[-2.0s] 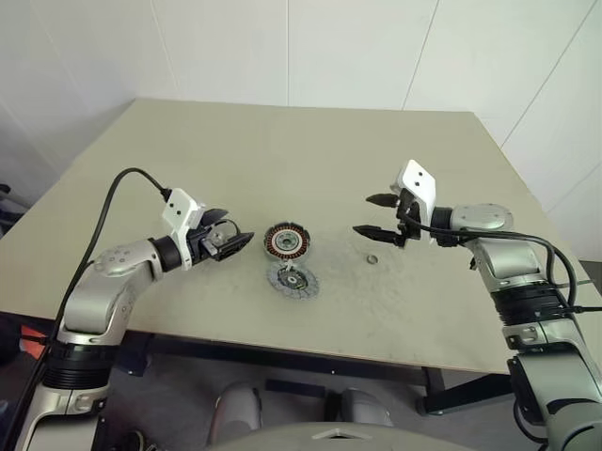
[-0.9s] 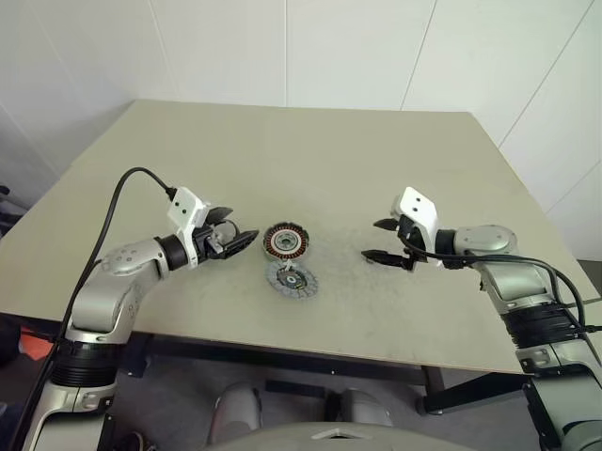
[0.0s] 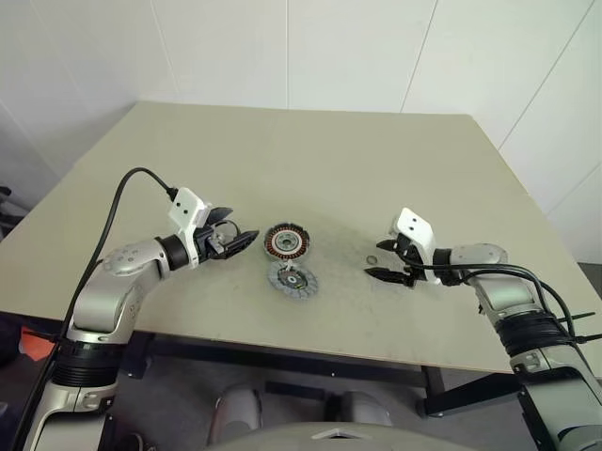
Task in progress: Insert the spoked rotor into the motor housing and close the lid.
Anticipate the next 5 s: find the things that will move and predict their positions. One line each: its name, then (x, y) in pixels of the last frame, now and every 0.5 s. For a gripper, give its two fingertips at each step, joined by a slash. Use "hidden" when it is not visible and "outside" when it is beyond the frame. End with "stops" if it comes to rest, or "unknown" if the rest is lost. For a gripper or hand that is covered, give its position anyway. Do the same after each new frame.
small metal bearing ring: (373, 259) (373, 259) (371, 247) (378, 225) (399, 221) (419, 230) (420, 232) (420, 232) hidden hidden hidden
round gray motor lid: (293, 280) (293, 280) (293, 280) (293, 280) (293, 280) (293, 280) (293, 280) (293, 280) (289, 280) (286, 279) (281, 279)
right gripper: (375, 245)/(364, 271) (371, 252)/(366, 263) (370, 243)/(366, 250) (377, 221)/(373, 228) (398, 218)/(394, 224) (420, 224)/(414, 232) (410, 220)/(401, 239) (332, 226)/(335, 250) (299, 227)/(311, 255) (279, 228)/(299, 262) (265, 232)/(293, 263)

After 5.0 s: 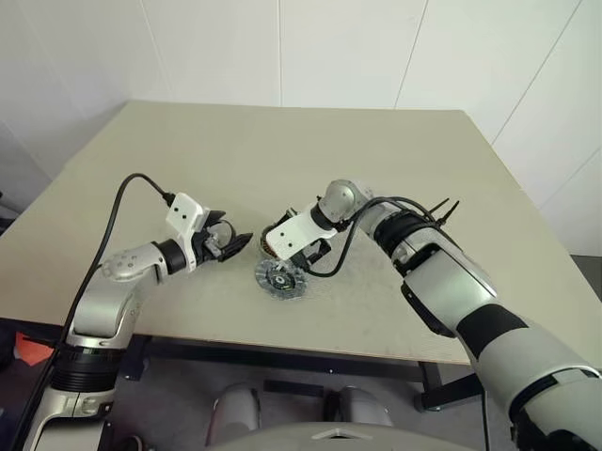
left gripper: (226, 212)/(253, 234) (215, 214)/(243, 235) (209, 219)/(236, 240) (212, 224)/(236, 244) (212, 224)/(236, 245) (211, 225)/(237, 246) (211, 227)/(239, 248) (219, 239)/(248, 258) (227, 248)/(258, 266) (227, 250)/(255, 268) (226, 250)/(253, 268)
right gripper: (265, 232)/(293, 263) (280, 231)/(305, 258) (277, 233)/(299, 261) (269, 235)/(293, 264) (270, 236)/(294, 264) (270, 236)/(294, 263) (271, 236)/(295, 263) (280, 236)/(302, 263) (294, 237)/(315, 263) (290, 238)/(312, 263) (281, 234)/(304, 261)

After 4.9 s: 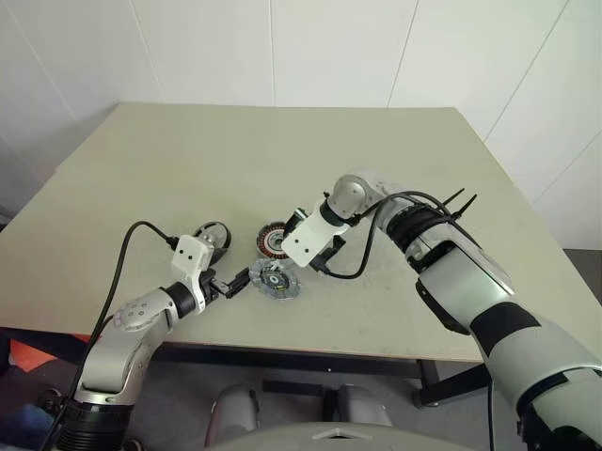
motor housing with copper coils: (278, 241) (279, 241) (279, 241) (280, 241) (291, 241) (336, 244) (341, 235) (353, 229) (353, 238) (347, 246) (343, 239)
round gray motor lid: (275, 279) (275, 279) (276, 278) (276, 279) (288, 277) (330, 268) (327, 253) (334, 248) (333, 262) (325, 277) (358, 273)
right gripper: (281, 234)/(305, 261) (279, 236)/(302, 262) (277, 240)/(298, 263) (279, 243)/(291, 259) (291, 244)/(300, 258) (334, 245)/(342, 259) (336, 235)/(344, 248) (347, 229)/(353, 243) (350, 233)/(359, 257) (348, 233)/(362, 275) (363, 182)/(356, 210)

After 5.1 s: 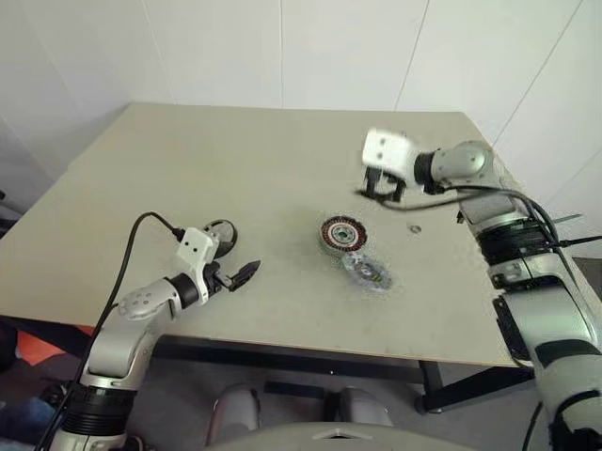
small metal bearing ring: (415, 228) (421, 230) (421, 230) (421, 230) (424, 233) (413, 225) (381, 214) (342, 235) (344, 239) stops
round gray motor lid: (367, 272) (382, 269) stops
left gripper: (232, 243)/(261, 260) (235, 233)/(262, 252) stops
right gripper: (367, 169)/(355, 193) (410, 182)/(396, 202) (435, 198)/(412, 225) (436, 216)/(410, 231) (425, 228)/(418, 232) (415, 220)/(408, 225) (382, 209)/(375, 214) (340, 229)/(335, 235) (343, 233)/(338, 240) stops

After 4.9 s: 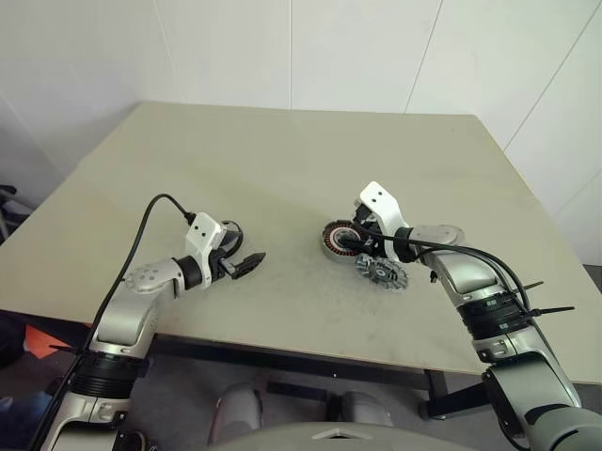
spoked rotor: (224, 239) (224, 239) (225, 239) (238, 237) (241, 234) (243, 230) (275, 195) (328, 206) (354, 224) (356, 232) (352, 235)
left gripper: (240, 232)/(266, 253) (229, 235)/(247, 246) (218, 238)/(228, 240) (232, 229)/(240, 231) (242, 226)/(250, 229) (242, 228)/(249, 231) (272, 193)/(278, 196) (322, 202)/(329, 206) (349, 219)/(355, 222) (337, 220)/(341, 225) (313, 214)/(313, 220)
right gripper: (343, 236)/(338, 241) (345, 220)/(340, 225) (347, 203)/(342, 209) (347, 200)/(342, 205) (348, 199)/(344, 204) (350, 197)/(347, 202) (368, 187)/(364, 191) (409, 168)/(403, 172) (417, 166)/(411, 170) (407, 167)/(402, 171) (391, 168)/(386, 173)

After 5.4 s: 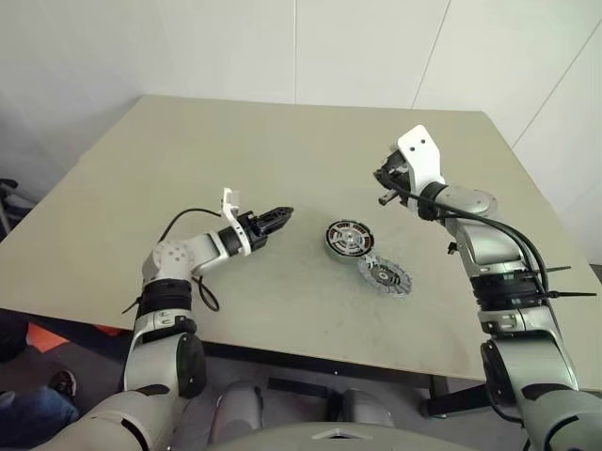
motor housing with copper coils: (350, 242) (351, 242) (351, 242) (350, 242) (345, 240) (341, 239) (341, 233) (338, 218) (347, 236) (344, 255) (327, 260)
round gray motor lid: (385, 275) (388, 276) (388, 276) (387, 276) (382, 272) (378, 269) (357, 272) (319, 252) (309, 235) (296, 235) (281, 247)
spoked rotor: (350, 238) (352, 239) (352, 239) (351, 238) (345, 236) (342, 235) (342, 228) (338, 215) (347, 231) (344, 250) (327, 258)
left gripper: (293, 209)/(291, 216) (277, 210)/(275, 217) (268, 214)/(265, 221) (261, 218)/(259, 224) (258, 224)/(255, 231) (255, 226)/(253, 233) (254, 226)/(252, 233) (256, 230)/(253, 238) (256, 239)/(253, 247) (255, 246)/(253, 253) (255, 246)/(252, 254)
right gripper: (378, 169)/(373, 174) (359, 187)/(357, 194) (358, 193)/(358, 204) (368, 217)/(376, 238) (362, 227)/(380, 255) (358, 234)/(377, 261) (357, 236)/(369, 252) (346, 226)/(350, 236) (339, 232)/(339, 239) (329, 231)/(325, 237) (319, 220)/(314, 226)

